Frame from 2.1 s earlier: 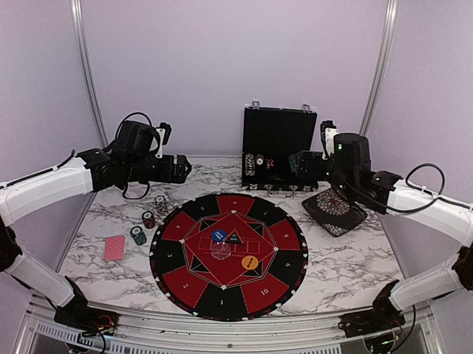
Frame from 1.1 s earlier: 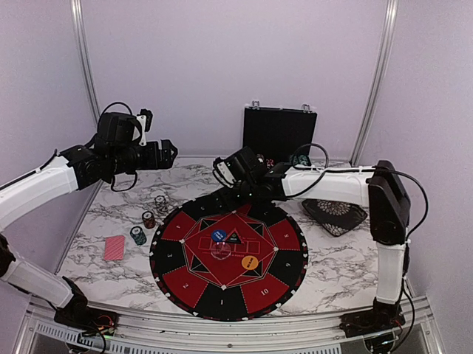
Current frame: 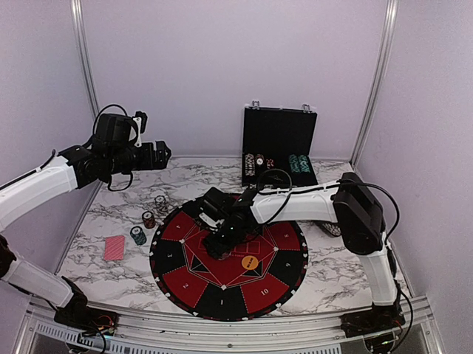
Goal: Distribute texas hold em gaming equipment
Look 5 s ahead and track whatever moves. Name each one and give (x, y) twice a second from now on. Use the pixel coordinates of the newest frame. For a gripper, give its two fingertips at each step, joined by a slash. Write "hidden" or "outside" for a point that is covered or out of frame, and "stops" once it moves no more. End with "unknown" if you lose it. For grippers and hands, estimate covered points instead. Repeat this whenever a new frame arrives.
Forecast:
clear round dealer button: (221, 251) (221, 251) (221, 251) (216, 245) (212, 239) (229, 219) (243, 221) (255, 222) stops
left gripper: (170, 154)/(171, 151) (171, 157)/(173, 154) (172, 159)/(174, 156) (172, 159)/(174, 156) (172, 159)/(174, 156) (172, 160)/(174, 157) (174, 162)/(175, 159) (176, 166)/(178, 163) stops
right gripper: (209, 251)/(220, 259) (211, 251)/(221, 260) (211, 251)/(220, 260) (207, 245)/(216, 253) (203, 238)/(212, 246) (220, 219)/(228, 226) (233, 220)/(242, 227) (244, 221)/(253, 229) (246, 222)/(255, 230) (246, 223)/(254, 231) (237, 226)/(245, 234)

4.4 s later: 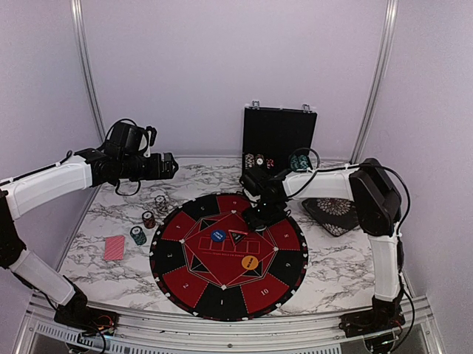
orange big blind button: (250, 263) (250, 263) (250, 263) (250, 263) hidden hidden hidden (239, 267) stops
blue small blind button: (217, 235) (217, 235) (217, 235) (217, 235) (217, 235) (217, 235) (217, 235) (217, 235) (220, 238) (224, 242) (232, 249)
right gripper: (248, 223)/(256, 230) (239, 226)/(247, 234) (230, 228)/(238, 237) (240, 259)/(249, 268) (242, 264)/(252, 272) (228, 253)/(238, 260) (215, 242)/(224, 248) (203, 232)/(211, 237) (208, 235)/(216, 241) (213, 239)/(221, 246) (221, 246)/(230, 253)

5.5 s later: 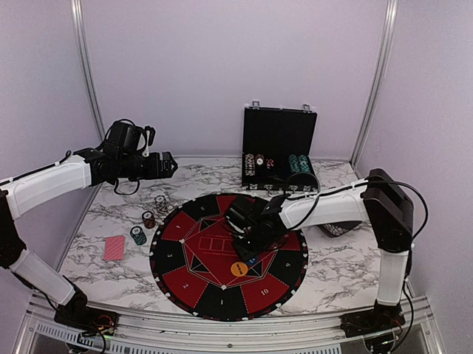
orange big blind button: (239, 269) (239, 269) (238, 270) (237, 270) (237, 270) (236, 269) (231, 265) (226, 261) hidden hidden hidden
blue small blind button: (249, 259) (254, 265) (256, 268) (257, 268) (257, 268) hidden hidden (257, 268) stops
right gripper: (239, 255)/(248, 262) (245, 261)/(253, 268) (246, 264)/(255, 271) (243, 261)/(252, 268) (237, 273)/(247, 281) (236, 276)/(247, 284) (230, 271)/(240, 279) (224, 265)/(234, 273) (219, 259)/(229, 267) (215, 254)/(224, 261) (210, 248)/(218, 256)

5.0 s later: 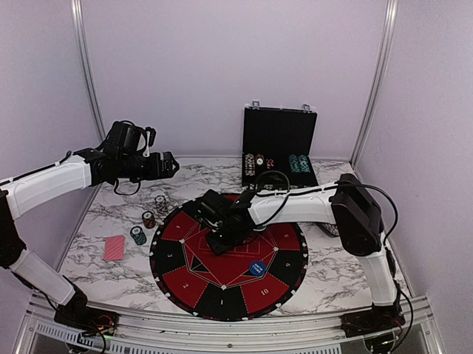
right gripper: (210, 248)/(218, 255) (205, 239)/(213, 245) (202, 231)/(210, 237) (202, 228)/(209, 234) (202, 226)/(209, 232) (202, 225)/(209, 232) (218, 226)/(226, 232) (233, 233)/(241, 239) (234, 237)/(242, 243) (231, 236)/(240, 242) (229, 235)/(237, 241)

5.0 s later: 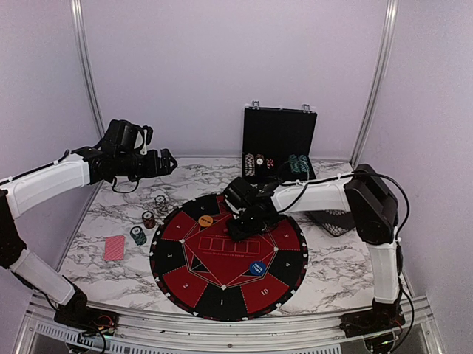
black triangular all-in marker: (234, 235) (220, 240) (205, 245) (194, 244) stops
left gripper: (177, 166)/(178, 163) (176, 166)/(177, 163) (175, 165)/(177, 162) (174, 164)/(176, 161) (174, 164)/(176, 161) (174, 164)/(175, 161) (176, 165)/(178, 162) (185, 173)/(187, 170) (185, 179)/(186, 176) (180, 182)/(182, 179) (176, 187)/(177, 183)
right gripper: (229, 235)/(236, 241) (215, 240)/(223, 246) (201, 245)/(209, 251) (190, 247)/(198, 253) (189, 247)/(198, 254) (193, 243)/(202, 251) (216, 228)/(226, 236) (234, 220)/(244, 228) (245, 205)/(253, 214) (261, 189)/(267, 197) (271, 181)/(277, 188)

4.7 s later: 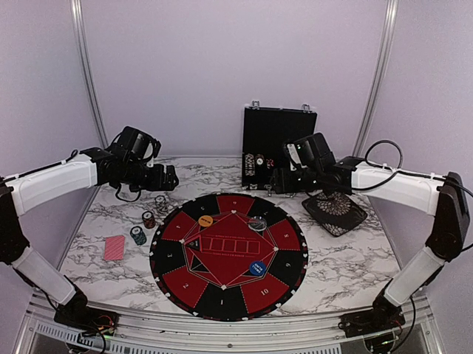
left gripper: (177, 184)/(179, 180) (174, 190)/(176, 185) (172, 192)/(174, 187) (167, 200)/(169, 193) (167, 198)/(170, 192) (164, 202)/(169, 196) (162, 205)/(169, 199) (160, 205)/(169, 200) (158, 205)/(168, 201) stops

